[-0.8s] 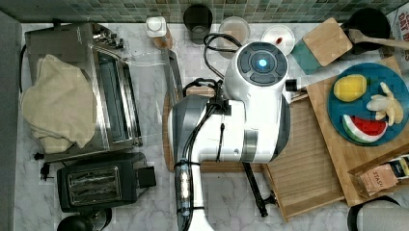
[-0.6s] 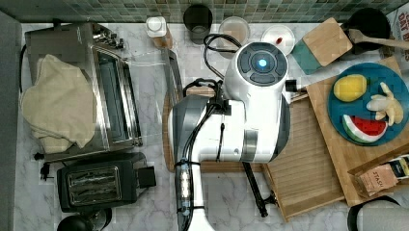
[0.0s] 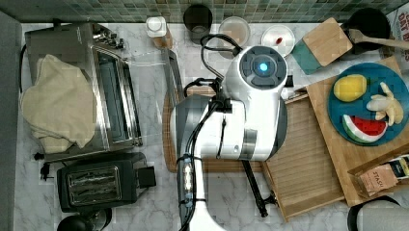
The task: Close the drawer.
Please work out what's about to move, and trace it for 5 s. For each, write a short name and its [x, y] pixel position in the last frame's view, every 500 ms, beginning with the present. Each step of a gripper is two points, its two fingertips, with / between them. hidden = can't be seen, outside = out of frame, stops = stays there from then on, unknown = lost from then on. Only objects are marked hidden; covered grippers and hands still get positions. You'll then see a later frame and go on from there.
wooden drawer with black handle: [295, 156] [295, 156] [295, 156] [295, 156] [295, 156] [295, 156] [295, 156] [296, 156] [306, 152] [325, 145] [342, 138]
gripper: [233, 102]/[228, 99] [229, 117]/[223, 116] [227, 136]/[221, 136] [226, 150]/[221, 151] [229, 141]/[224, 142] [232, 150]/[227, 151] [235, 165]/[231, 167] [244, 175]/[239, 176] [256, 171]/[251, 172] [279, 164]/[275, 166] [302, 152]/[297, 153]

